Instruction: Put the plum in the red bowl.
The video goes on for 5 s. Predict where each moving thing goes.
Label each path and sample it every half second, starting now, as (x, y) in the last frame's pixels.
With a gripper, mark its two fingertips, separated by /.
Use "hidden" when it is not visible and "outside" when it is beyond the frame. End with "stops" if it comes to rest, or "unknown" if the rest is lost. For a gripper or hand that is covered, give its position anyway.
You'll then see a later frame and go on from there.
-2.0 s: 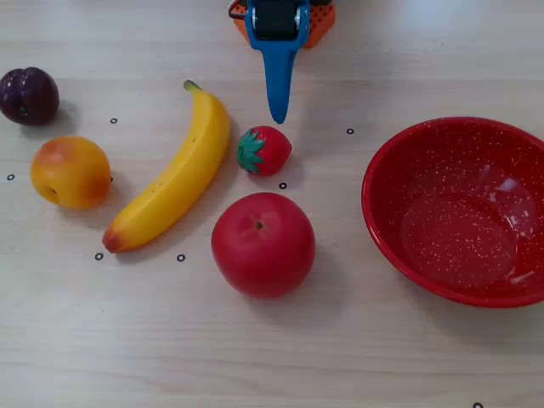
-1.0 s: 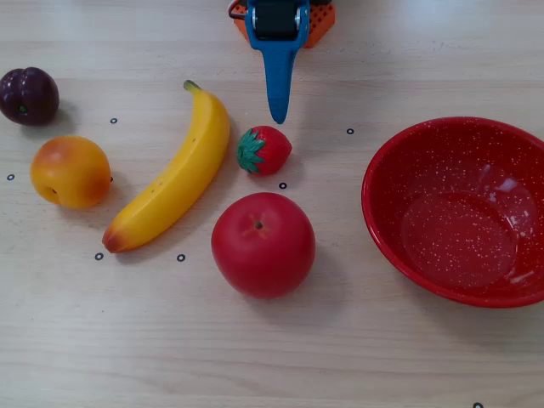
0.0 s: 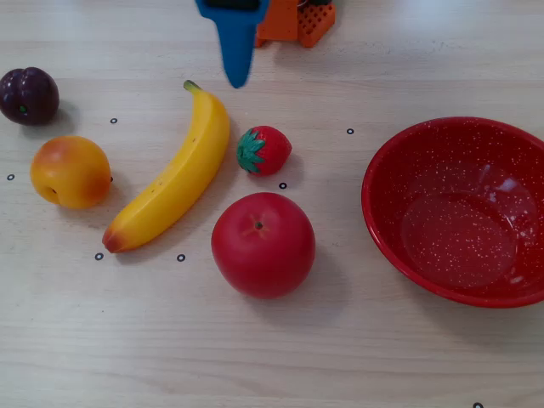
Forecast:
dark purple plum: (29, 97) (29, 97) (29, 97) (29, 97) (45, 100) (58, 99) (63, 100) (63, 104) (65, 102) (65, 97) (57, 105)
blue robot gripper: (237, 86)/(240, 81) (69, 75)/(79, 68) outside (0, 92)/(2, 72) (0, 102)/(8, 61) (7, 92)/(15, 47) (27, 88)/(35, 43) (54, 93)/(64, 46) (54, 121)/(61, 74) (48, 124)/(57, 77) (62, 140)/(68, 92)

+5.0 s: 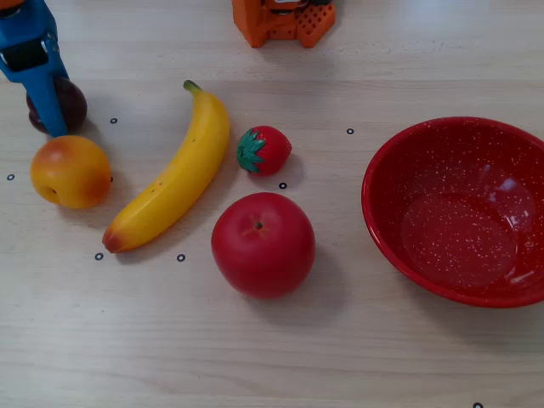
dark purple plum: (57, 105) (60, 93) (63, 80) (51, 60) (154, 35) (362, 66) (434, 168) (482, 242) (489, 261) (490, 261) (484, 261)
blue robot gripper: (62, 140)/(68, 92) (63, 128)/(68, 80) (64, 115)/(68, 69) (45, 98)/(54, 50) (150, 72)/(156, 27) (384, 92)/(355, 49) (478, 184)/(414, 129) (531, 226)/(454, 170) (480, 155)/(431, 114) (363, 25)/(354, 0) (263, 8)/(264, 0)

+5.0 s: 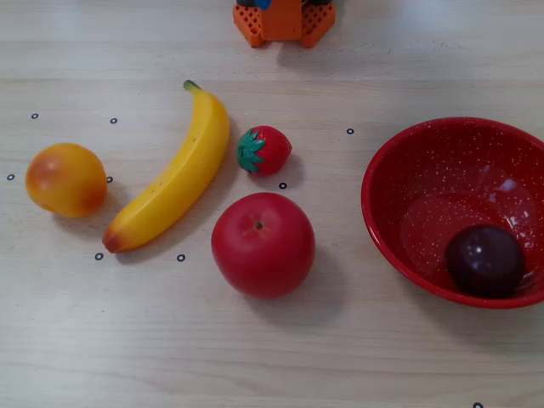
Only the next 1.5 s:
blue robot gripper: (263, 8)/(264, 0) (256, 64)/(258, 56) (257, 88)/(258, 79) (257, 112)/(259, 102)

